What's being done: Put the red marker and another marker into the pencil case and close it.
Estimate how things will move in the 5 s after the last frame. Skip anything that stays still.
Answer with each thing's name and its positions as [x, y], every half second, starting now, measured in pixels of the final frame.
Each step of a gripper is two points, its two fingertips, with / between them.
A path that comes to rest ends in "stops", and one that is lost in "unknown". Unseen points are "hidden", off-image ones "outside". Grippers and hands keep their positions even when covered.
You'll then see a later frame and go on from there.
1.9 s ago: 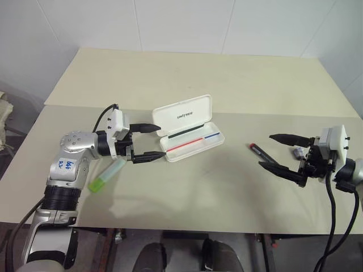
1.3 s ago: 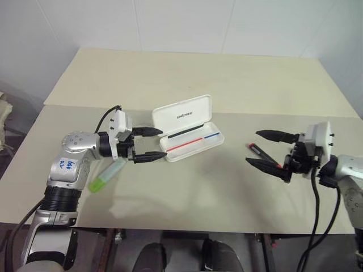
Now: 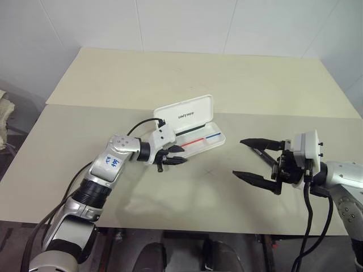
white pencil case: [189, 129] [190, 129] [191, 129] [196, 131] [206, 141] [216, 152] [216, 151] [216, 151] [215, 151] [215, 151] [212, 150]
left gripper: [185, 151]/[188, 160] [183, 152]/[185, 160] [184, 153]/[185, 158] [185, 155]/[186, 159] [189, 164]/[190, 168] [193, 173]/[194, 178] [195, 174]/[196, 178] [198, 175]/[199, 186] [198, 174]/[197, 189] [183, 160]/[182, 177] [158, 137]/[157, 164]
right gripper: [240, 142]/[232, 172] [246, 137]/[237, 168] [248, 131]/[238, 163] [247, 129]/[238, 161] [246, 130]/[237, 162] [246, 132]/[237, 164] [255, 141]/[248, 172] [260, 143]/[252, 174] [258, 142]/[250, 173] [265, 148]/[256, 173] [282, 152]/[269, 168]

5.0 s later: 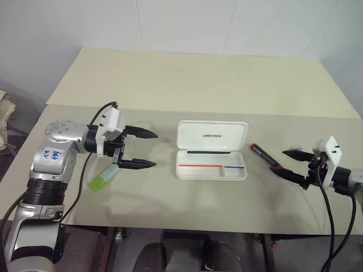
black marker with red cap: [269, 160] [267, 159] [269, 159] [262, 136] [214, 160] [208, 159] [209, 159] [206, 157] [207, 158] [208, 158] [210, 158]
green highlighter: [108, 173] [105, 175] [107, 175] [105, 176] [105, 176] [104, 177] [103, 178] [102, 177] [103, 177] [107, 175] [123, 165]
small purple eraser: [298, 154] [297, 153] [298, 153] [296, 153] hidden hidden hidden [290, 151] hidden hidden hidden
left gripper: [158, 137]/[157, 164] [153, 134]/[152, 162] [151, 132]/[151, 160] [150, 134]/[150, 162] [148, 138]/[149, 164] [149, 141]/[151, 167] [144, 143]/[147, 169] [106, 159]/[117, 180] [94, 165]/[108, 181] [104, 170]/[112, 178] [122, 161]/[128, 170]
right gripper: [282, 152]/[269, 168] [271, 159]/[264, 165] [272, 159]/[268, 163] [267, 136]/[263, 144] [218, 156]/[218, 164] [212, 151]/[216, 164] [209, 146]/[212, 177] [251, 121]/[244, 150] [246, 122]/[240, 151] [247, 126]/[242, 156] [255, 142]/[252, 172]

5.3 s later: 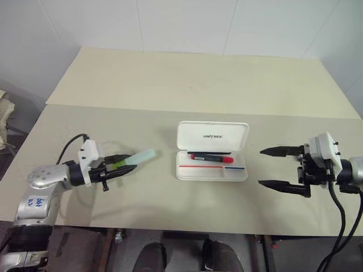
green highlighter: [133, 160] [173, 165] [192, 167] [202, 169] stops
small purple eraser: [300, 155] [298, 153] [302, 155] [303, 156] [303, 156] [303, 156] [301, 155] [297, 153] [279, 153] [251, 155] [229, 159]
left gripper: [132, 156]/[137, 165] [171, 160]/[174, 172] [190, 162]/[193, 174] [199, 164]/[202, 175] [204, 163]/[206, 179] [201, 154]/[202, 179] [186, 141]/[187, 168] [174, 125]/[175, 153] [169, 124]/[172, 152] [168, 130]/[172, 156] [169, 136]/[173, 161]
right gripper: [260, 152]/[258, 181] [274, 164]/[268, 192] [273, 165]/[264, 194] [271, 164]/[261, 193] [271, 162]/[260, 192] [284, 156]/[267, 178] [302, 150]/[279, 157] [299, 150]/[283, 151] [279, 150]/[271, 153] [250, 153]/[244, 158] [228, 156]/[224, 164]

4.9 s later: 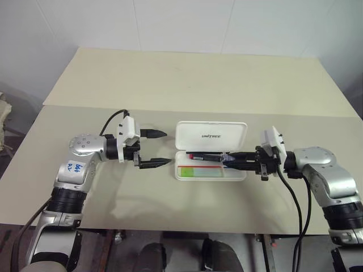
white pencil case: [211, 151] [211, 151] [211, 151] [211, 151] [211, 151] [209, 150] [212, 151] [212, 151] [213, 155] [213, 164] [212, 165]
small purple eraser: [228, 158] [232, 164] [232, 169] [234, 171] [234, 172] [233, 171] [235, 172] [235, 172] [235, 172] [235, 172] hidden
left gripper: [167, 135]/[172, 160] [174, 140]/[178, 166] [175, 140]/[179, 167] [175, 140]/[180, 166] [172, 138]/[177, 164] [152, 135]/[159, 152] [155, 131]/[157, 133] [178, 121]/[179, 124] [187, 126]/[188, 128] [200, 152]/[201, 154] [203, 164]/[204, 166]
right gripper: [226, 155]/[222, 163] [232, 161]/[228, 168] [231, 164]/[228, 174] [230, 157]/[229, 176] [234, 145]/[235, 173] [282, 142]/[272, 165] [281, 139]/[267, 161] [272, 135]/[259, 158] [268, 137]/[255, 160] [267, 139]/[253, 162] [267, 142]/[251, 164]

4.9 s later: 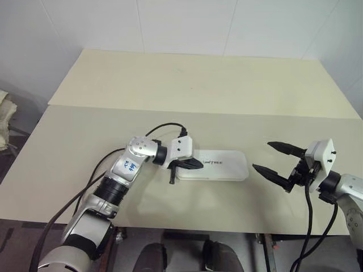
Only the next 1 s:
left gripper: [203, 164]/[204, 167] [205, 162]/[205, 164] [166, 134]/[171, 147]

